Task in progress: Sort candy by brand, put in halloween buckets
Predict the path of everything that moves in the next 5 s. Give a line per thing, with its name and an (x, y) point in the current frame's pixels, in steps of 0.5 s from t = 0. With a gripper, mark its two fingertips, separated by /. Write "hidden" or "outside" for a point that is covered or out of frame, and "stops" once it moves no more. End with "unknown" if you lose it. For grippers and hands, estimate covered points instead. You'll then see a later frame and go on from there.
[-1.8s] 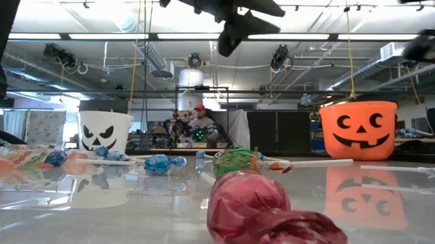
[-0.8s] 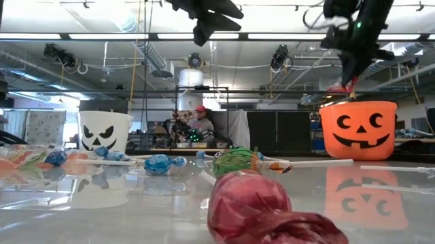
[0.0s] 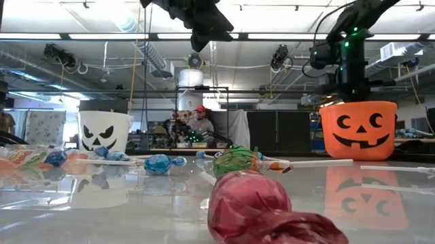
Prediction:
red candy packet: hidden hidden hidden hidden hidden hidden hidden hidden hidden (330, 72) (307, 57)
robot's left gripper: (230, 39)/(231, 30) (218, 53)/(217, 45) (228, 43)/(229, 35) (237, 34)/(239, 24) (241, 27)/(244, 17) (243, 20)/(247, 9) (243, 17)/(247, 5) (240, 19)/(244, 7) (233, 18)/(235, 6) (205, 19)/(207, 10) (203, 25)/(204, 17)
robot's right gripper: (353, 119)/(355, 119) (350, 122)/(359, 121) (323, 73)/(334, 80) (385, 50)/(382, 65) outside outside outside outside (396, 73)/(395, 74) (323, 82)/(324, 83) (302, 58)/(302, 58)

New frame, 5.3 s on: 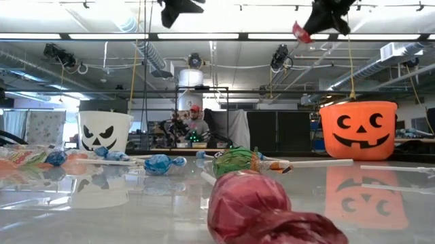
red candy packet: (302, 33) (301, 28) (315, 58) hidden hidden hidden hidden hidden hidden hidden hidden
robot's left gripper: (202, 10)/(203, 1) outside (174, 30)/(176, 23) (170, 51)/(171, 44) (165, 55)/(166, 49) (165, 54)/(165, 48) (169, 51)/(170, 45) (173, 47)/(175, 40) (177, 42)/(180, 34) stops
robot's right gripper: (300, 36)/(301, 37) (292, 35)/(293, 36) (336, 71)/(337, 71) (359, 107)/(360, 107) (351, 133)/(355, 133) (331, 101)/(347, 105) (332, 66)/(341, 75) (392, 54)/(391, 70) outside outside outside

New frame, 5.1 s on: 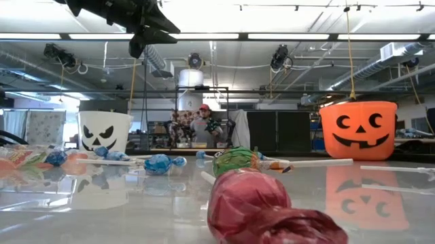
robot's left gripper: (177, 41)/(180, 33) (177, 41)/(180, 33) (179, 36)/(181, 28) (175, 41)/(176, 35) (172, 44)/(173, 40) (167, 46)/(168, 42) (158, 42)/(159, 38) (154, 30)/(154, 25) (157, 26)/(157, 21) (158, 23)/(158, 17) (155, 35)/(156, 29)
robot's right gripper: outside outside (366, 64)/(366, 66) (312, 65)/(313, 67) (337, 98)/(339, 98) (342, 130)/(344, 130) (337, 131)/(347, 131) (326, 89)/(336, 93) (288, 41)/(293, 49) (248, 36)/(252, 46) (209, 28)/(212, 39)

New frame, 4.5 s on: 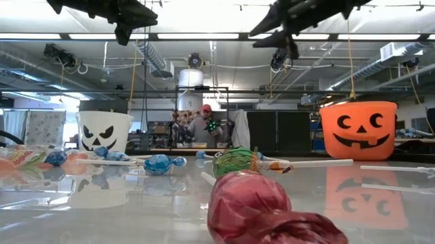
small blue lollipop: (258, 155) (258, 155) (258, 155) (255, 150) (248, 137) (240, 125) (224, 97) (206, 64) (191, 38) hidden hidden
robot's left gripper: (158, 23)/(158, 17) (155, 35)/(156, 29) (148, 50)/(149, 45) (143, 63)/(145, 58) (149, 78)/(150, 74) (171, 73)/(172, 65) (187, 49)/(185, 38) (190, 43)/(190, 33) (199, 38)/(198, 27) (198, 36)/(198, 31) (174, 67)/(177, 64)
robot's right gripper: (248, 36)/(252, 46) (209, 28)/(212, 39) (202, 100)/(210, 107) (254, 144)/(259, 146) (269, 166)/(271, 166) (247, 138)/(247, 138) (206, 70)/(206, 70) (197, 49)/(197, 49) (193, 42)/(193, 42) (193, 42)/(193, 42) (205, 60)/(210, 65)

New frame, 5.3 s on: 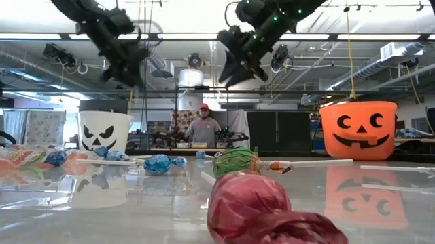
small blue lollipop: hidden hidden hidden hidden hidden (221, 142) (203, 69) (197, 56) (196, 54) hidden hidden
robot's left gripper: (139, 92)/(142, 90) (116, 111)/(120, 111) (110, 131)/(116, 131) (116, 116)/(126, 115) (131, 98)/(140, 96) (150, 101)/(158, 94) (188, 84)/(192, 73) (205, 63)/(206, 49) (205, 58)/(205, 57) (176, 70)/(177, 70) (113, 106)/(113, 106)
robot's right gripper: (219, 82)/(226, 87) (233, 108)/(240, 112) (232, 121)/(239, 127) (227, 150)/(238, 155) (223, 153)/(229, 156) (221, 139)/(221, 139) (205, 69)/(205, 69) (200, 52)/(200, 52) (198, 46)/(198, 47) (208, 50)/(215, 60) (221, 71)/(230, 80)

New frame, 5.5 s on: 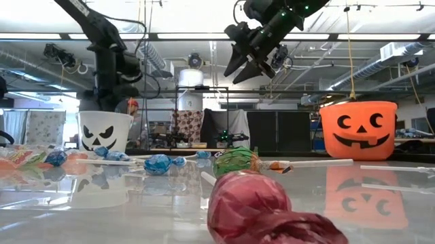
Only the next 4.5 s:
robot's left gripper: (108, 124)/(108, 124) (104, 132)/(112, 132) (117, 103)/(125, 101) (142, 68)/(147, 62) (153, 76)/(157, 69) (152, 77)/(157, 70) (154, 85)/(159, 79) (188, 114)/(193, 109) (205, 131)/(211, 127) (201, 143)/(209, 141)
robot's right gripper: (225, 76)/(233, 83) (225, 76)/(233, 83) (219, 95)/(227, 101) (196, 125)/(206, 129) (200, 141)/(208, 143) (206, 144)/(205, 143) (213, 139)/(214, 138) (220, 76)/(223, 79) (237, 34)/(240, 40) (242, 22)/(245, 29)

